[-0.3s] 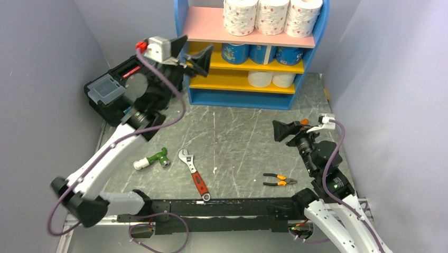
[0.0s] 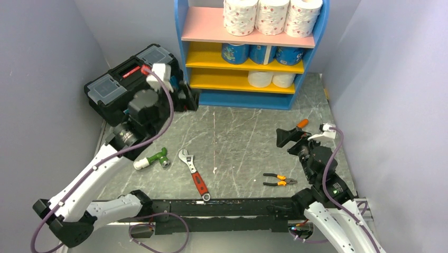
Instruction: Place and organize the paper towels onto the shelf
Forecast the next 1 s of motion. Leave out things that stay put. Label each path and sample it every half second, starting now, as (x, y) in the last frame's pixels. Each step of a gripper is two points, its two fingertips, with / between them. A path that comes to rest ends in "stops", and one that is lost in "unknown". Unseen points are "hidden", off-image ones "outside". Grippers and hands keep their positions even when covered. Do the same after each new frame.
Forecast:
robot's left gripper: (176, 89)/(199, 91) (155, 149)/(176, 144) (161, 158)/(181, 154)
robot's right gripper: (278, 129)/(297, 134) (276, 133)/(294, 141) (273, 138)/(289, 148)

